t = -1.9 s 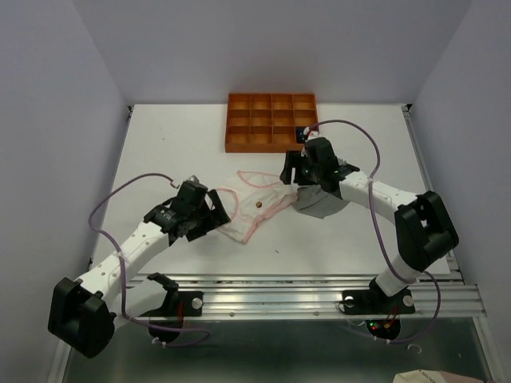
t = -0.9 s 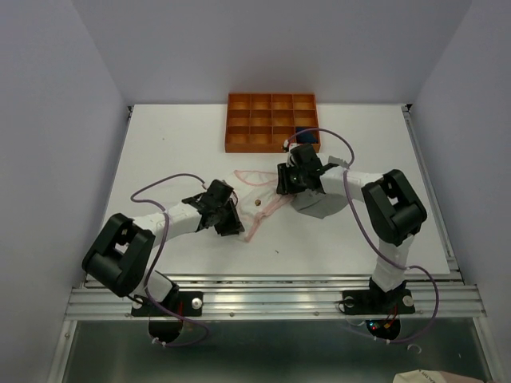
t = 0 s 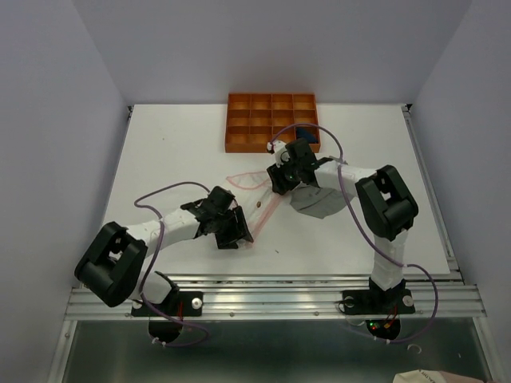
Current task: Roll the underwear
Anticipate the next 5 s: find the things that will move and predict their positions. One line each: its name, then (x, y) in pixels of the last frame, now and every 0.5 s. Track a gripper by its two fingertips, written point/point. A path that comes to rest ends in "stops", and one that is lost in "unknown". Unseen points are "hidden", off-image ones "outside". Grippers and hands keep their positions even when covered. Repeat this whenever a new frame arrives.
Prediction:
white underwear with pink trim: (251, 206) (251, 206) (251, 206) (251, 206) (251, 206) (251, 207) (249, 210) (246, 217) (248, 215) (249, 210) (251, 208)
robot's left gripper: (237, 246)/(252, 240) (207, 222)/(227, 210) (195, 237)/(212, 225) (208, 241)/(223, 229) (212, 247)/(225, 237) (220, 238)/(221, 237) (215, 238)/(215, 238) (208, 233)/(208, 233) (219, 211)/(219, 211) (235, 192)/(235, 192) (253, 182)/(253, 182)
robot's right gripper: (274, 189)/(283, 182) (265, 195)/(275, 180) (246, 243)/(251, 225) (244, 251)/(246, 236) (244, 252)/(245, 241) (244, 250)/(245, 243) (242, 248)/(242, 248) (235, 252)/(235, 252) (238, 242)/(238, 242) (248, 226)/(248, 226) (258, 217)/(258, 217)

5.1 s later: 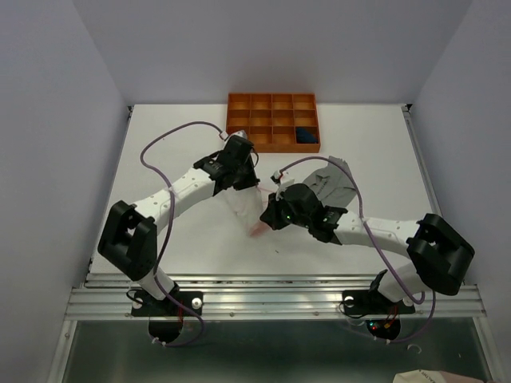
robot's left gripper: (256, 182)/(256, 182) (265, 179)/(265, 179) (272, 183)/(272, 183) (275, 187)/(275, 187) (270, 189)/(281, 187) (256, 176)/(259, 175) (241, 188)/(241, 188) (238, 189)/(238, 189) (233, 191)/(233, 191) (217, 187)/(227, 183) (221, 194)/(235, 188)
robot's right gripper: (260, 217)/(260, 217) (271, 208)/(271, 208) (274, 209)/(274, 209) (280, 212)/(280, 212) (291, 211)/(299, 211) (283, 203)/(285, 202) (254, 227)/(256, 226) (262, 233)/(262, 233) (261, 242)/(261, 242) (247, 219)/(257, 213) (272, 184)/(287, 180)

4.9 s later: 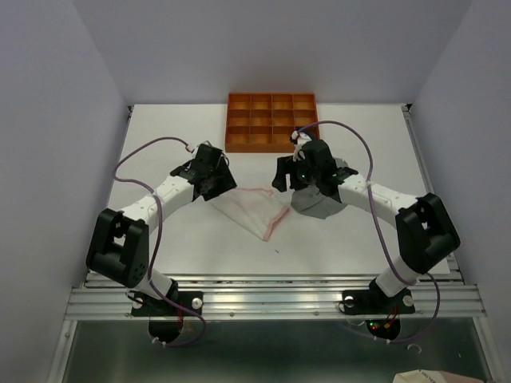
robot's left gripper: (219, 193)/(234, 186) (224, 201)/(236, 196) (226, 200)/(237, 195) (225, 200)/(237, 195) (225, 199)/(236, 195) (225, 198)/(236, 194) (225, 197)/(237, 193) (225, 196)/(237, 192) (225, 191)/(236, 187) (246, 210)/(255, 207) (254, 214)/(257, 213)
robot's right gripper: (272, 184)/(288, 180) (271, 197)/(282, 192) (272, 198)/(282, 194) (268, 186)/(279, 182) (269, 198)/(277, 194) (273, 197)/(280, 194) (272, 196)/(280, 193) (277, 199)/(277, 199) (272, 198)/(272, 198) (270, 195)/(270, 195) (266, 197)/(266, 197)

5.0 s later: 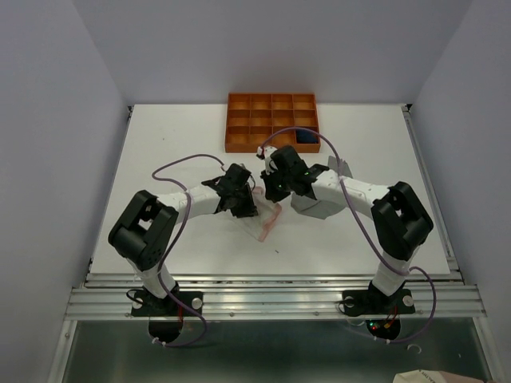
robot's left gripper: (254, 214)/(257, 213) (257, 215)/(257, 215) (245, 207)/(246, 207) (233, 218)/(235, 218) (247, 216)/(247, 216) (254, 217)/(254, 217) (256, 219)/(256, 219) (248, 208)/(248, 208) (257, 220)/(257, 220) (261, 225)/(261, 225) (265, 225)/(265, 225)

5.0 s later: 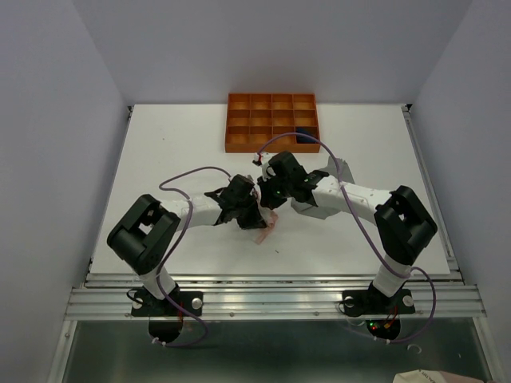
white underwear with pink trim: (251, 213) (250, 213) (250, 213) (248, 214) (245, 217) (242, 220) (241, 221) stops
robot's left gripper: (265, 225)/(265, 225) (260, 211)/(260, 211) (232, 214)/(232, 214) (233, 214)/(233, 214) (235, 214)/(235, 214) (234, 217)/(234, 217) (232, 218)/(232, 218) (222, 214)/(222, 214) (216, 209)/(216, 209) (227, 209)/(227, 209) (243, 220)/(243, 220)
robot's right gripper: (260, 205)/(260, 205) (260, 204)/(260, 204) (260, 205)/(260, 205) (256, 209)/(256, 209) (249, 214)/(249, 214) (240, 222)/(240, 222) (234, 229)/(234, 229) (233, 234)/(233, 234) (224, 235)/(231, 226) (243, 198)/(248, 195) (250, 207)/(252, 206)

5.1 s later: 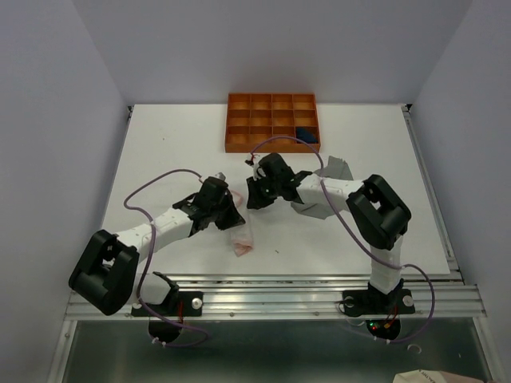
robot's left gripper: (244, 221)/(244, 221) (242, 228)/(242, 228) (240, 236)/(240, 236) (238, 228)/(238, 228) (234, 205)/(234, 205) (240, 203)/(240, 203) (236, 207)/(236, 207) (236, 205)/(236, 205) (217, 184)/(232, 175) (209, 219)/(229, 206) (210, 234)/(227, 221)
robot's right gripper: (247, 207)/(248, 206) (240, 213)/(241, 212) (237, 215)/(239, 214) (241, 206)/(242, 204) (243, 233)/(244, 232) (236, 243)/(236, 242) (241, 250)/(241, 250) (240, 250)/(241, 249) (228, 216)/(240, 193) (262, 149)/(279, 127) (261, 177)/(267, 151)

